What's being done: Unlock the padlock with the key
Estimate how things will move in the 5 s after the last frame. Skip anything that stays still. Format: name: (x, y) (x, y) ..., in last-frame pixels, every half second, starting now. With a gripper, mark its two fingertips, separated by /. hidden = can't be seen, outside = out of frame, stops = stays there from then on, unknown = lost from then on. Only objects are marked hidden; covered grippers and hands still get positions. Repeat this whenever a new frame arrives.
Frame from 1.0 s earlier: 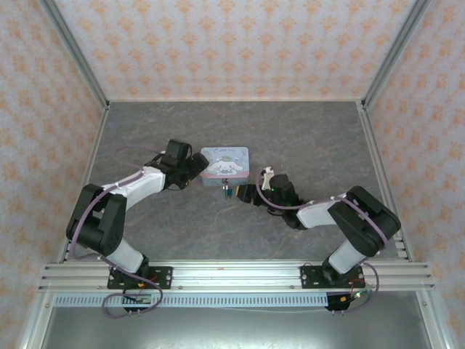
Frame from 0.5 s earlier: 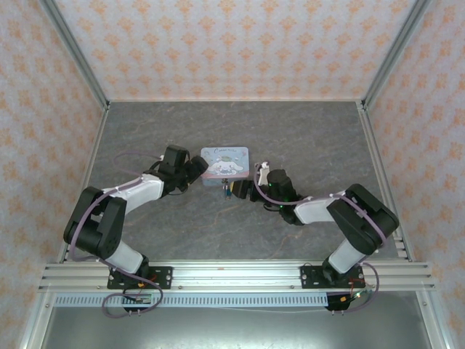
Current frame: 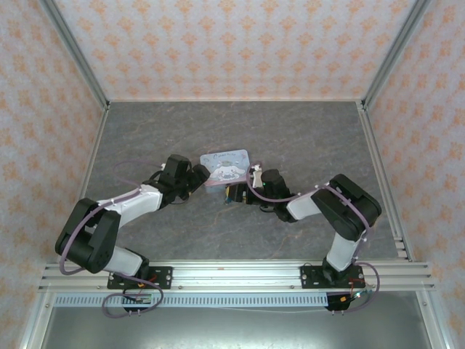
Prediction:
small teal padlock with key: (228, 197) (228, 197) (228, 198) (227, 198) (226, 197) (227, 197) (231, 196) (235, 194) (239, 192) (250, 198) (259, 220)
robot's left gripper: (193, 187)/(206, 175) (192, 188)/(206, 176) (192, 189)/(206, 176) (192, 189)/(206, 176) (191, 189)/(205, 176) (191, 189)/(205, 176) (191, 189)/(205, 177) (191, 191)/(206, 178) (191, 191)/(205, 178) (176, 186)/(196, 171) (164, 183)/(185, 168)
robot's right gripper: (227, 191)/(237, 191) (225, 190)/(233, 191) (225, 189)/(231, 190) (227, 190)/(230, 190) (229, 191)/(229, 191) (230, 191)/(230, 191) (233, 189)/(233, 189) (239, 187)/(239, 187) (244, 187)/(244, 187) (253, 188)/(253, 188) (262, 214)/(262, 214)

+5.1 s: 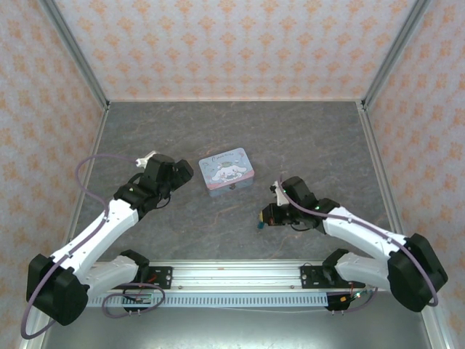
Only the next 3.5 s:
robot's left gripper: (164, 183)/(185, 168) (164, 183)/(185, 168) (163, 184)/(184, 169) (148, 179)/(171, 164) (136, 165)/(163, 155) (129, 175)/(157, 169) (133, 174)/(160, 170) (138, 167)/(164, 164)
robot's right gripper: (262, 216)/(262, 216) (258, 219)/(258, 219) (256, 211)/(262, 212) (276, 182)/(288, 182) (310, 166)/(335, 173) (322, 171)/(346, 180) (315, 166)/(339, 172) (314, 158)/(338, 164)

